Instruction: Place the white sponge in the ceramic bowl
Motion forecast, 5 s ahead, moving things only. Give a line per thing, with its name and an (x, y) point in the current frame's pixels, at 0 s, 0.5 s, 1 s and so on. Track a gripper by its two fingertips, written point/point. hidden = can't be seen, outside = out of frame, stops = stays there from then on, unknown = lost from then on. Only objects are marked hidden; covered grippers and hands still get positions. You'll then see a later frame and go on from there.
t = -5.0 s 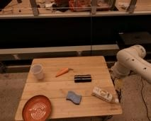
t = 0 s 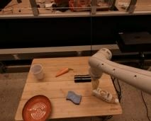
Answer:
robot gripper: (95, 89)/(94, 83) (93, 91)/(93, 84) (92, 93)/(91, 85) (90, 95)/(90, 87) (89, 96)/(88, 88) (87, 98)/(87, 89) (86, 100)/(85, 91) (84, 101)/(84, 92) (82, 103)/(82, 93) (81, 105)/(81, 95) (79, 106)/(79, 96)

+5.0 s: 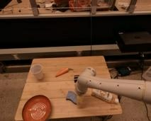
blue-gray sponge: (74, 97) (73, 97) (73, 96) (72, 95) (72, 94) (71, 93) (71, 93) (70, 92) (70, 91) (69, 90) (68, 89)
robot gripper: (79, 106)/(79, 96) (79, 105)/(78, 95) (78, 104)/(77, 94) (77, 103)/(77, 94) (76, 102)/(76, 93) (76, 101)/(75, 93) (75, 100)/(74, 92) (74, 99)/(73, 91) (74, 98)/(73, 91) (73, 96)/(72, 90) (72, 95)/(71, 89)

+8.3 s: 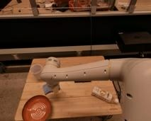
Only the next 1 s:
blue-gray sponge: (51, 88) (49, 89) (45, 95)
robot gripper: (56, 93)/(52, 87) (54, 93)/(50, 88) (53, 99)/(44, 90)

